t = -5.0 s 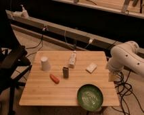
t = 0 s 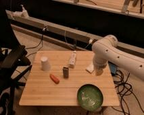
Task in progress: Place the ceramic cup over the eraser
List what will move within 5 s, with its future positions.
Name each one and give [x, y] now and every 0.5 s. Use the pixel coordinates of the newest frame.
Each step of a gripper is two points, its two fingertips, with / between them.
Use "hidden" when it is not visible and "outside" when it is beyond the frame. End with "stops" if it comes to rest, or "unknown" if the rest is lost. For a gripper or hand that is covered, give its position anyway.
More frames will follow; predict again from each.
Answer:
robot's right gripper: [98, 77]/[95, 68] [97, 79]/[93, 65] [88, 70]/[84, 56] [76, 65]/[74, 52] [77, 62]/[75, 57] [71, 62]/[69, 57] [73, 61]/[72, 56] [71, 61]/[69, 56] [67, 61]/[65, 56] [64, 60]/[63, 55] [62, 63]/[60, 54]

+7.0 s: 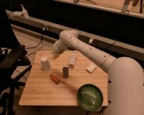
white ceramic cup: [45, 64] [45, 64] [45, 64] [46, 64] [46, 64] [46, 64] [46, 64] [47, 63] [48, 63] [48, 63] [49, 63]
robot's right gripper: [53, 61]/[52, 53] [50, 60]/[49, 53] [51, 64]/[50, 53] [51, 65]/[49, 53] [46, 66]/[44, 55] [44, 64]/[42, 57] [44, 64]/[42, 57] [45, 62]/[43, 56] [47, 61]/[46, 57] stops

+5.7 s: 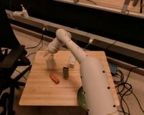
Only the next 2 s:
white ceramic cup: [50, 62] [50, 57] [52, 59] [52, 55] [52, 51]
robot's right gripper: [46, 60]/[45, 57] [47, 57]/[45, 53] [47, 58]/[46, 56] [46, 53]/[46, 52] [46, 50]/[46, 50]

